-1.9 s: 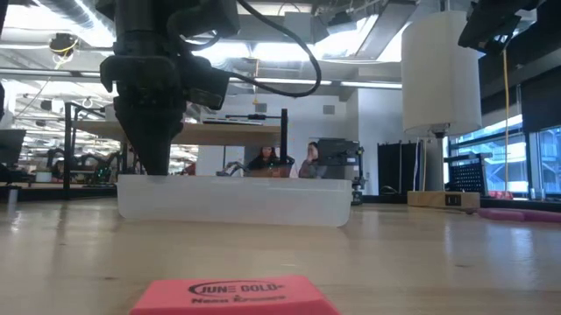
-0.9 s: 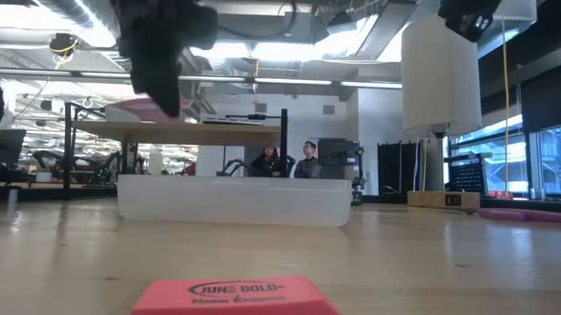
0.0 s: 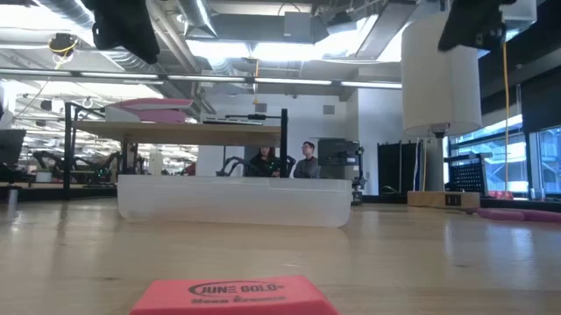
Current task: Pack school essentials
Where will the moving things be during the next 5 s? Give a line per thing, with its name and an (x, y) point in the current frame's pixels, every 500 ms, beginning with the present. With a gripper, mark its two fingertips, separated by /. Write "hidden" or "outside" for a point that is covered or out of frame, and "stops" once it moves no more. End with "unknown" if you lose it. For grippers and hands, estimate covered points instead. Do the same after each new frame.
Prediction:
pink-handled scissors: (508, 214) (508, 214) (508, 214) (508, 214) (508, 214) (508, 214) (506, 212) (502, 210) (488, 200) (432, 164) (344, 128)
robot's right gripper: (442, 51)/(442, 52) (470, 78)/(472, 80) (467, 98)/(487, 106) (470, 175)/(496, 181) (489, 206)/(513, 210) (498, 220)/(522, 223) (511, 223)/(520, 223) (513, 223)/(516, 223) (498, 210)/(500, 210) (440, 154)/(441, 154) (350, 117)/(351, 118)

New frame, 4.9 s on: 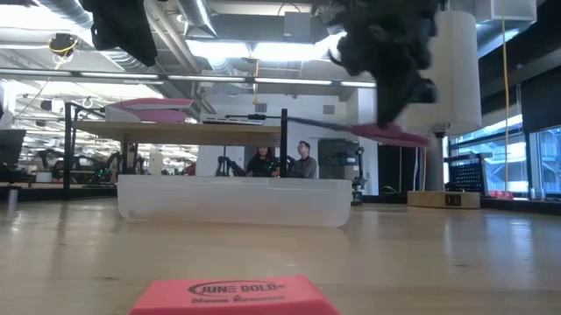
translucent plastic pencil box: (235, 200) (235, 200) (235, 200) (235, 200) (237, 200) (248, 200) (273, 201) (284, 202) stops
pink-handled scissors: (366, 131) (285, 121) (259, 135) (265, 146) (260, 148) (270, 162) (276, 168) (283, 172) (287, 197) (288, 203) (288, 203)
robot's left gripper: (152, 65)/(154, 58) (150, 51)/(150, 44) (150, 42)/(150, 34) stops
robot's right gripper: (377, 126)/(378, 127) (302, 119)/(303, 120) (280, 137)/(282, 139) (298, 153)/(299, 155) (287, 153)/(288, 155) (313, 173)/(313, 174) (325, 175)/(326, 177) (330, 174)/(331, 175) (329, 172)/(333, 176) (319, 169)/(323, 173) (265, 153)/(269, 158)

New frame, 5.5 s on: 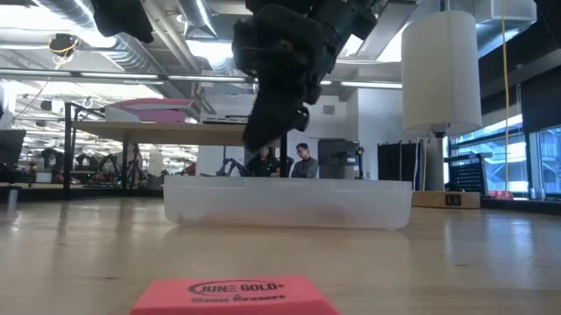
robot's left gripper: (150, 41)/(149, 34) (150, 41)/(149, 34) (150, 41)/(149, 34) (150, 41)/(149, 34) (150, 41)/(149, 34) (146, 39)/(144, 31) (121, 40)/(120, 31) (79, 25)/(73, 13) outside outside outside
robot's right gripper: (244, 143)/(247, 151) (223, 166)/(225, 170) (222, 167)/(225, 169) (222, 177)/(225, 180) (228, 122)/(230, 128) (266, 77)/(268, 87) (327, 30)/(329, 39) (349, 36)/(351, 47) (346, 26)/(345, 37) outside/(346, 10) outside/(345, 9)

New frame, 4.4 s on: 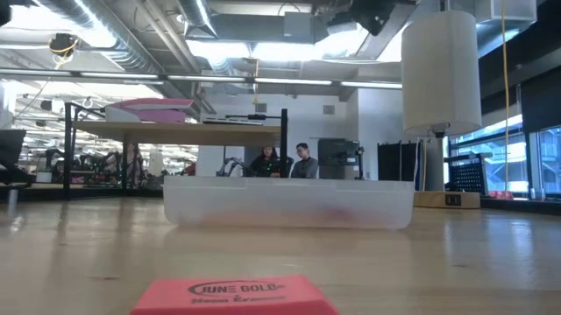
robot's right gripper: outside/(347, 14) outside/(345, 9) outside/(341, 6) outside/(341, 5) outside/(341, 5) outside/(340, 5) outside/(340, 5) outside/(340, 5) outside/(340, 5) outside/(341, 3) outside

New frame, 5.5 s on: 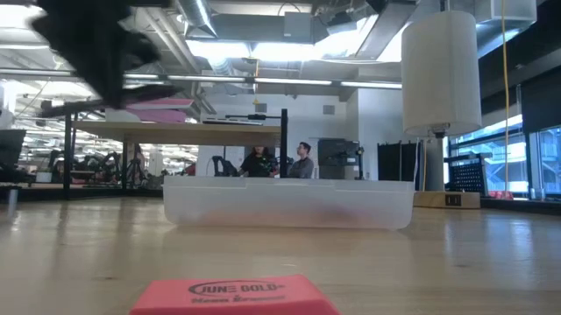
dark purple pen: (110, 101) (166, 122) (222, 143) (266, 162) (266, 171) hidden hidden hidden hidden hidden hidden
robot's left gripper: (112, 108)/(109, 106) (240, 103)/(239, 102) (264, 140)/(264, 139) (260, 171)/(259, 171) (259, 182)/(258, 182) (260, 181)/(259, 182) (252, 135)/(251, 133) (224, 90)/(227, 86) (231, 81)/(235, 79) stops
robot's right gripper: outside outside outside outside/(351, 4) outside/(352, 4) outside/(351, 4) outside/(372, 3) (383, 5)/(380, 16) (363, 35)/(365, 43) (354, 59)/(359, 65) (344, 114)/(353, 117)

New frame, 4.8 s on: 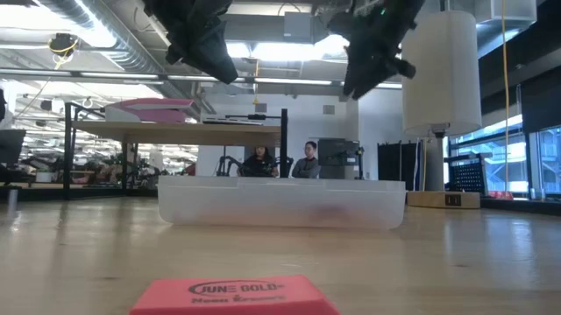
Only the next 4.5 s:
robot's right gripper: (345, 97)/(353, 101) (344, 122)/(354, 125) (329, 120)/(352, 131) (324, 149)/(355, 157) (324, 155)/(356, 159) (326, 170)/(359, 171) (327, 176)/(360, 175) (323, 177)/(356, 176) (325, 188)/(358, 187) (329, 189)/(361, 186)

